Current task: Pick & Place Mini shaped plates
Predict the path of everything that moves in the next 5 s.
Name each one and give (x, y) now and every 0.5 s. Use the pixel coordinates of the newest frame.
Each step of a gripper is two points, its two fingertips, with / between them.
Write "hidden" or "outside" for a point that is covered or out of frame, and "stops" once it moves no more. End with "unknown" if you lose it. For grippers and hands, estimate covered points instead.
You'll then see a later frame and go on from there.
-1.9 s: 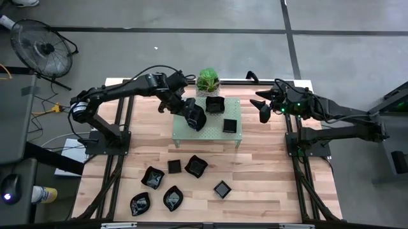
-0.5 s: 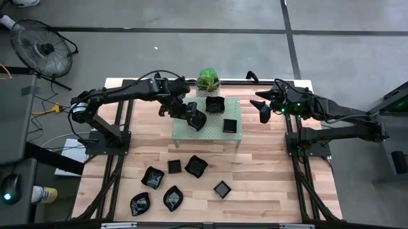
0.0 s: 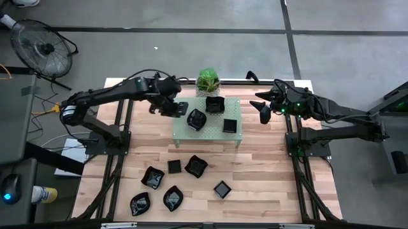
black wavy square dish: (153, 177) (153, 177) (153, 177) (153, 177) (153, 177) (153, 177) (153, 177) (153, 178) (153, 176) (159, 160) (172, 126)
robot's left gripper: (177, 116)/(179, 117) (167, 128)/(169, 129) (156, 149)/(158, 150) (145, 164)/(149, 164) (143, 169)/(151, 170) (146, 170)/(153, 171) (146, 171)/(152, 173) (148, 173)/(148, 173) (148, 172)/(148, 172) (149, 158)/(149, 158) (165, 118)/(165, 118)

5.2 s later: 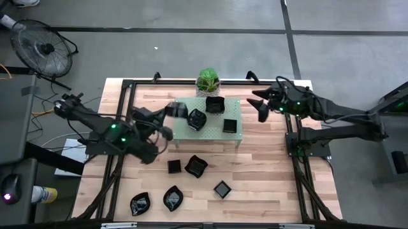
black wavy square dish: (177, 110) (174, 85) (177, 81) (180, 81) (182, 82) (182, 82) (183, 83) (183, 84) (184, 85) (195, 84) (206, 83)
robot's left gripper: (167, 107)/(167, 107) (163, 82)/(163, 82) (169, 79)/(169, 79) (171, 81)/(171, 81) (171, 81)/(171, 81) (171, 81)/(171, 81) (172, 81)/(172, 81) (174, 83)/(175, 84) (172, 82)/(177, 85) (158, 80)/(163, 84) (142, 81)/(146, 85)
robot's right gripper: (247, 100)/(252, 93) (224, 91)/(231, 82) (199, 89)/(206, 80) (192, 85)/(198, 76) (190, 85)/(194, 79) (190, 83)/(193, 79) (190, 83)/(192, 81) (191, 82)/(191, 82) (191, 81)/(191, 81) (190, 76)/(190, 76) (212, 68)/(212, 68)

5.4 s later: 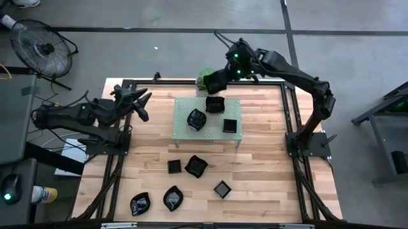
black wavy square dish: (214, 83) (215, 95) (212, 101) (214, 103) stops
robot's left gripper: (147, 89)/(151, 92) (152, 98)/(156, 101) (152, 102)/(155, 105) (151, 102)/(155, 105) (151, 101)/(154, 104) (151, 101)/(154, 104) (151, 101)/(154, 104) (150, 100)/(154, 103) (150, 100)/(154, 103) (155, 106)/(157, 109) (161, 115)/(162, 117)
robot's right gripper: (221, 77)/(221, 77) (225, 89)/(225, 89) (220, 96)/(220, 96) (223, 100)/(223, 100) (224, 100)/(224, 100) (224, 99)/(224, 99) (223, 99)/(223, 99) (222, 101)/(222, 101) (221, 99)/(226, 99) (241, 97)/(246, 95) (257, 124)/(260, 122)

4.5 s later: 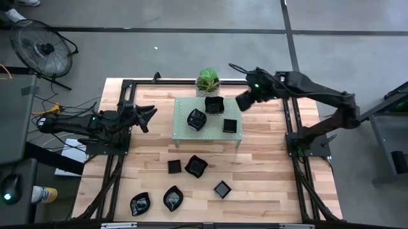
small black square dish: (222, 190) (222, 190) (222, 190) (222, 190) (222, 190) (222, 190) (222, 190) (223, 191) (223, 188) (222, 169) (229, 133)
robot's left gripper: (155, 106)/(157, 109) (161, 115)/(162, 117) (163, 121)/(164, 123) (164, 126)/(165, 128) (165, 133)/(164, 136) stops
robot's right gripper: (241, 97)/(246, 95) (257, 124)/(260, 122) (251, 154)/(252, 151) (238, 174)/(239, 171) (228, 190)/(231, 186) (224, 185)/(227, 181) (224, 186)/(227, 182) (224, 187)/(226, 184) (226, 186)/(226, 186) (224, 166)/(224, 165) (235, 131)/(235, 131)

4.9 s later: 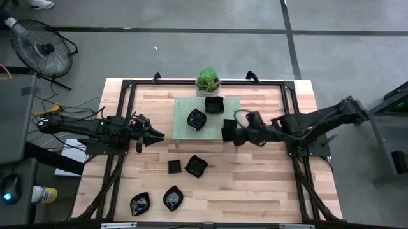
small black square dish: (229, 134) (230, 126) stops
robot's left gripper: (165, 136)/(164, 139) (165, 136)/(164, 139) (165, 136)/(164, 139) (165, 136)/(164, 139) (165, 136)/(164, 139) (165, 135)/(164, 139) (163, 139)/(164, 140) (163, 147)/(166, 147) (163, 158)/(167, 158) (166, 166)/(170, 166) (166, 168)/(171, 168)
robot's right gripper: (234, 134)/(234, 134) (236, 125)/(236, 125) (232, 126)/(232, 126) (232, 125)/(232, 125) (231, 125)/(234, 126) (235, 118)/(239, 118) (252, 103)/(255, 101) (267, 97)/(269, 94) (272, 99)/(273, 95) stops

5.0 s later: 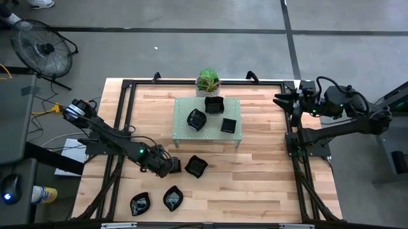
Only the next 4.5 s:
small black square dish: (174, 167) (174, 167) (174, 167) (175, 167) (169, 165) (169, 150) (174, 128) (177, 119) (180, 109) (182, 102)
robot's left gripper: (166, 168)/(171, 168) (167, 169)/(172, 169) (168, 169)/(171, 169) (171, 171)/(171, 171) (164, 167)/(164, 167) (163, 150)/(163, 150) (169, 126)/(169, 126) (172, 107)/(172, 107) (175, 101)/(175, 101) (175, 101)/(175, 101)
robot's right gripper: (272, 100)/(273, 96) (272, 100)/(273, 96) (272, 100)/(273, 96) (272, 101)/(273, 96) (272, 101)/(273, 96) (270, 101)/(271, 97) (257, 101)/(258, 96) (225, 101)/(227, 96) (201, 104)/(203, 100) (194, 103)/(196, 99)

